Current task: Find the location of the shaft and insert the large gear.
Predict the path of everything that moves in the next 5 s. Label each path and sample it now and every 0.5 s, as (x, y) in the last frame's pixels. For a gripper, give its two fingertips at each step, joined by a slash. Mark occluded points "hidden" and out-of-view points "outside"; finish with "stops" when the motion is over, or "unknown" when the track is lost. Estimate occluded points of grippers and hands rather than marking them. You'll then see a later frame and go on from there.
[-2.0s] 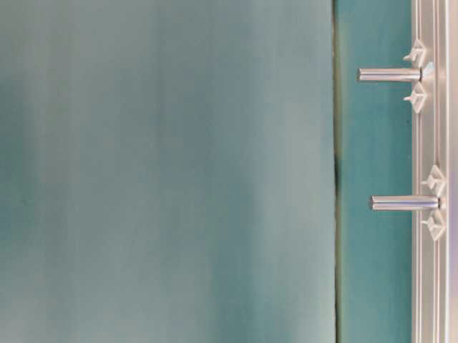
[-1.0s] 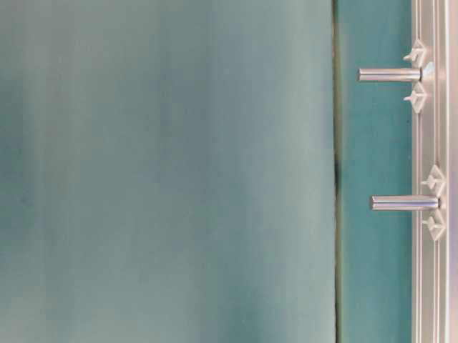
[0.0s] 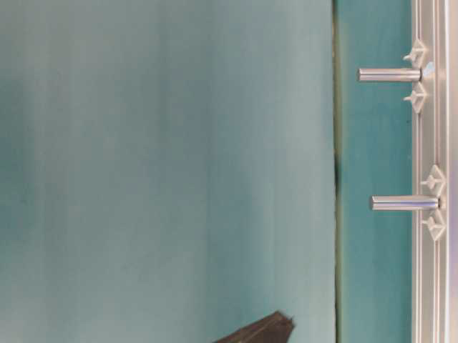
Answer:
robot's left gripper: (263, 327)/(264, 329) (338, 277)/(340, 279) (401, 265)/(404, 266) outside outside outside outside outside outside outside outside

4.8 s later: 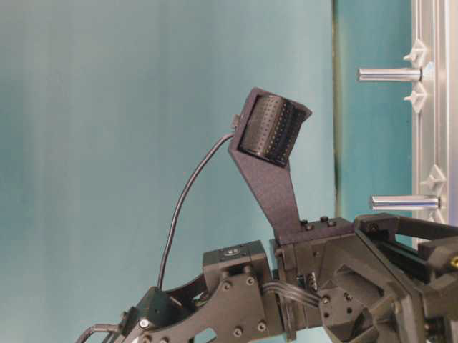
large blue gear: hidden hidden hidden hidden (354, 159) (324, 124) (322, 88) (351, 70) (360, 69) (358, 72) (357, 73)
robot's left gripper: outside outside outside (426, 209)/outside (318, 148)/(348, 162) (265, 111)/(286, 120) (286, 78)/(310, 80) (310, 59)/(338, 58) (321, 60)/(350, 59) (317, 70)/(344, 67) (318, 70)/(344, 67)

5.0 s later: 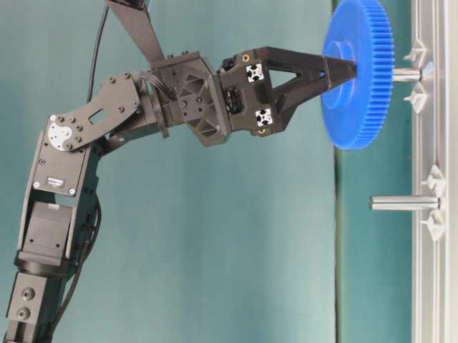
large blue gear: (357, 73) (363, 72) (383, 72) (402, 73) (406, 73) stops
robot's left gripper: (317, 70)/(344, 67) (314, 72)/(346, 68) (314, 72)/(346, 69) (315, 72)/(346, 69) (310, 69)/(341, 65) (246, 65)/(267, 58) (214, 79)/(228, 66) (204, 81)/(216, 67) stops

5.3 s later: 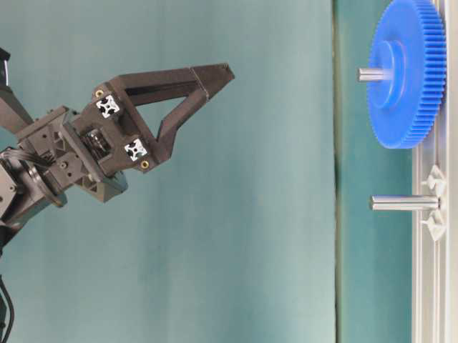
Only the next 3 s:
robot's left gripper: (204, 79)/(215, 64) (205, 80)/(216, 65) (208, 83)/(217, 63) (223, 81)/(234, 61) (222, 84)/(233, 65) stops

